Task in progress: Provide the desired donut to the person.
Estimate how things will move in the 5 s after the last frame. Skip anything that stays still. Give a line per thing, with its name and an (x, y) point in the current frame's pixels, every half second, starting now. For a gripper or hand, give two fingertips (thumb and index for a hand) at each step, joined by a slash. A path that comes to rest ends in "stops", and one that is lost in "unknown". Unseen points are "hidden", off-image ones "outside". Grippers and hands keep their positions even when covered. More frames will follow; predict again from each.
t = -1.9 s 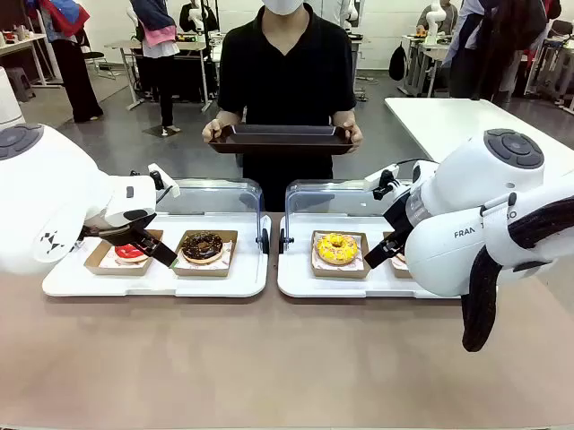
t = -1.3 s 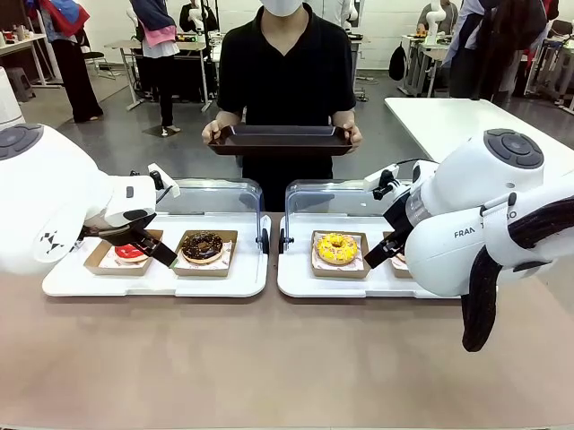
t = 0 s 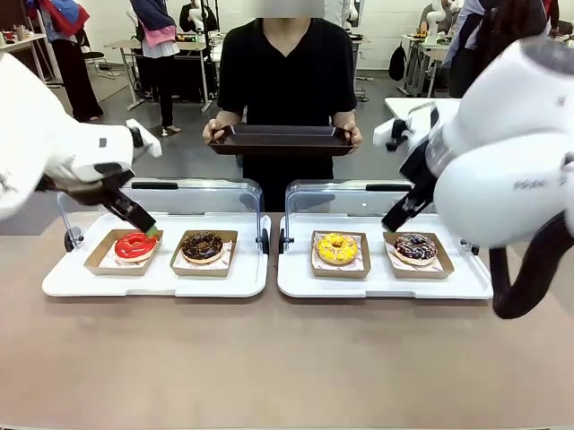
dark brown serving tray: (282, 141) (281, 140) (280, 138) (280, 138) (281, 139) (280, 140) (279, 139) (276, 139) (274, 140) (271, 140) (267, 140)
hand on the left: (220, 134)/(212, 142) (218, 133)/(211, 141) (217, 131)/(209, 140) (217, 132)/(210, 140) (218, 133)/(211, 140) (218, 133)/(211, 141) (217, 132)/(210, 140) (214, 133)/(207, 141) (211, 134)/(205, 142) (210, 135)/(204, 144) (207, 137)/(200, 146)
hand on the right: (347, 134)/(351, 148) (347, 134)/(350, 147) (346, 133)/(350, 147) (346, 133)/(350, 147) (347, 133)/(350, 148) (347, 133)/(350, 148) (346, 132)/(349, 147) (346, 116)/(350, 122) (340, 102)/(344, 103) (328, 123)/(331, 137) (332, 151)/(332, 178)
robot's left gripper: (153, 235)/(122, 214) (135, 194)/(102, 169) (135, 197)/(102, 172) (123, 182)/(106, 164) (34, 168)/(47, 158) outside/(2, 149) outside stops
robot's right gripper: (418, 206)/(386, 230) (441, 156)/(403, 187) (441, 157)/(404, 188) (447, 143)/(422, 162) (498, 129)/(501, 131) (526, 136)/(538, 139) (550, 137)/(568, 141) stops

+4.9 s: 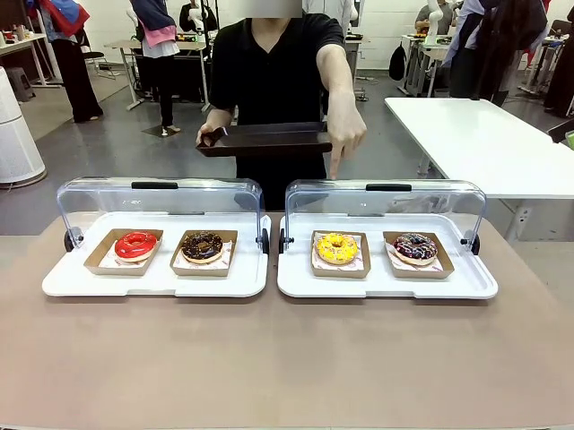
robot's right gripper: (551, 138)/(568, 143) (551, 138)/(568, 143) (551, 139)/(568, 143) (551, 139)/(568, 143) (551, 139)/(568, 143) (548, 136)/(561, 147) (453, 165)/(462, 203) (398, 223)/(406, 257) (396, 223)/(404, 256) (395, 224)/(403, 257) (368, 252)/(372, 285)

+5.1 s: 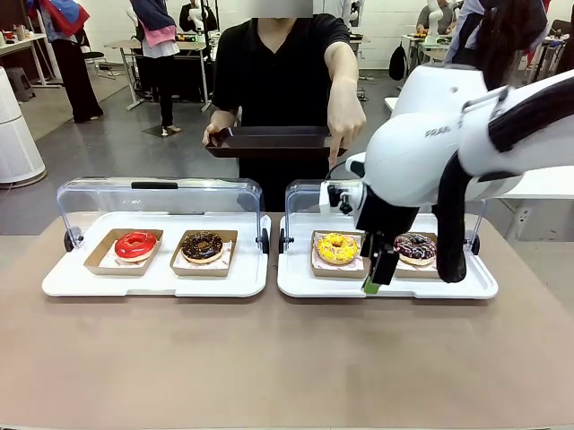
robot's right gripper: (365, 259)/(368, 292) (348, 268)/(349, 297) (347, 268)/(348, 296) (349, 267)/(349, 295) (356, 260)/(353, 287) (353, 254)/(350, 279) (358, 257)/(355, 283) (358, 257)/(355, 283) (358, 263)/(356, 286) (357, 272)/(356, 284) (356, 278)/(356, 279)

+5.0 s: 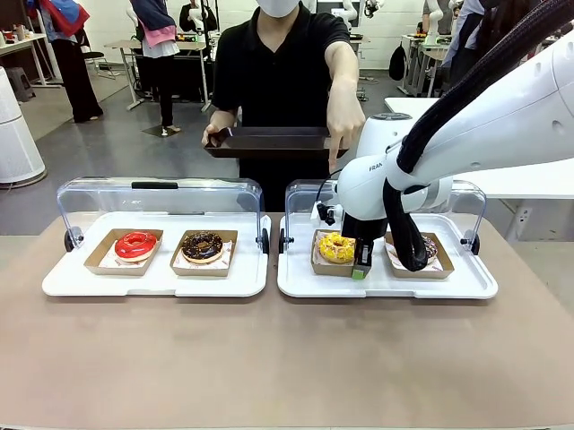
yellow donut in paper box: (340, 253) (342, 256) (347, 254) (355, 223) (352, 173) (348, 165) (343, 157) (337, 148) (330, 139) (324, 130) (305, 117)
dark brown serving tray: (275, 142) (274, 144) (274, 146) (275, 148) (275, 150) (272, 154) (269, 158) (268, 161) stops
hand on the left: (214, 137)/(208, 146) (213, 139)/(207, 148) (213, 140)/(207, 149) (214, 142)/(208, 151) (212, 142)/(207, 152) (200, 142)/(196, 156) (189, 141)/(186, 160) (185, 142)/(183, 162) (182, 144)/(181, 165) stops
hand on the right: (331, 146)/(332, 173) (339, 140)/(340, 158) (345, 135)/(347, 147) (344, 137)/(347, 150) (342, 138)/(346, 153) (351, 140)/(352, 157) (359, 142)/(358, 161) (361, 144)/(359, 165) (361, 147)/(359, 168) stops
robot's right gripper: (356, 278)/(356, 279) (355, 278)/(355, 278) (366, 273)/(366, 273) (388, 250)/(388, 250) (381, 190)/(381, 190) (371, 177)/(371, 178) (373, 175)/(373, 175) (373, 175)/(373, 176) (373, 175)/(373, 176) (361, 158)/(361, 159) (324, 125)/(324, 126)

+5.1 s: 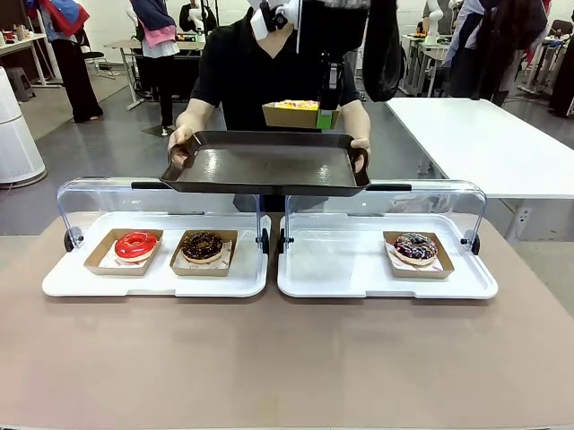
yellow donut in paper box: (300, 114) (309, 136) (314, 145) (318, 154) (321, 159) (321, 157) (320, 155) (322, 147) (326, 133) stops
dark brown serving tray: (265, 164) (264, 160) (264, 161) (264, 161) (264, 161) (263, 160) (263, 160) (267, 150) (277, 136) (280, 140) (284, 140)
hand on the left: (178, 144)/(178, 165) (177, 142)/(178, 162) (177, 142)/(178, 162) (177, 142)/(178, 162) (177, 142)/(177, 162) (177, 142)/(177, 162) (176, 142)/(177, 162) (182, 135)/(183, 153) (201, 125)/(203, 137) (213, 126)/(208, 142) (217, 127)/(212, 143)
hand on the right: (360, 147)/(359, 169) (357, 143)/(357, 166) (357, 144)/(357, 165) (357, 144)/(356, 165) (356, 144)/(356, 164) (355, 144)/(355, 163) (354, 143)/(354, 162) (356, 134)/(357, 151) (354, 122)/(359, 139) (349, 126)/(352, 143) (350, 124)/(355, 143)
robot's right gripper: (322, 128)/(322, 128) (329, 146)/(329, 146) (333, 156)/(333, 156) (337, 152)/(341, 165) (333, 148)/(338, 163) (332, 142)/(337, 158) (341, 143)/(346, 158) (390, 147)/(401, 167) (421, 159)/(431, 180) stops

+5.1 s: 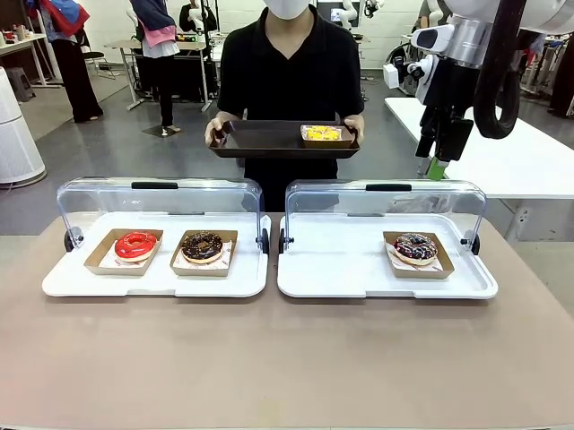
hand on the left: (218, 127)/(213, 143) (216, 128)/(211, 143) (214, 129)/(210, 143) (213, 128)/(209, 142) (215, 126)/(210, 142) (216, 125)/(210, 142) (213, 120)/(206, 137) (206, 108)/(196, 125) (206, 123)/(200, 143) (205, 137)/(203, 161) (205, 149)/(206, 176)
hand on the right: (350, 124)/(356, 142) (347, 125)/(353, 142) (345, 124)/(352, 141) (344, 123)/(351, 141) (345, 121)/(352, 140) (347, 121)/(354, 139) (349, 123)/(355, 139) (352, 125)/(358, 138) (346, 125)/(353, 138) (341, 125)/(349, 137) (337, 125)/(345, 137)
robot's right gripper: (421, 159)/(430, 179) (421, 158)/(430, 179) (448, 142)/(468, 155) (527, 163)/(553, 176) (534, 161)/(550, 175) (536, 151)/(556, 165) stops

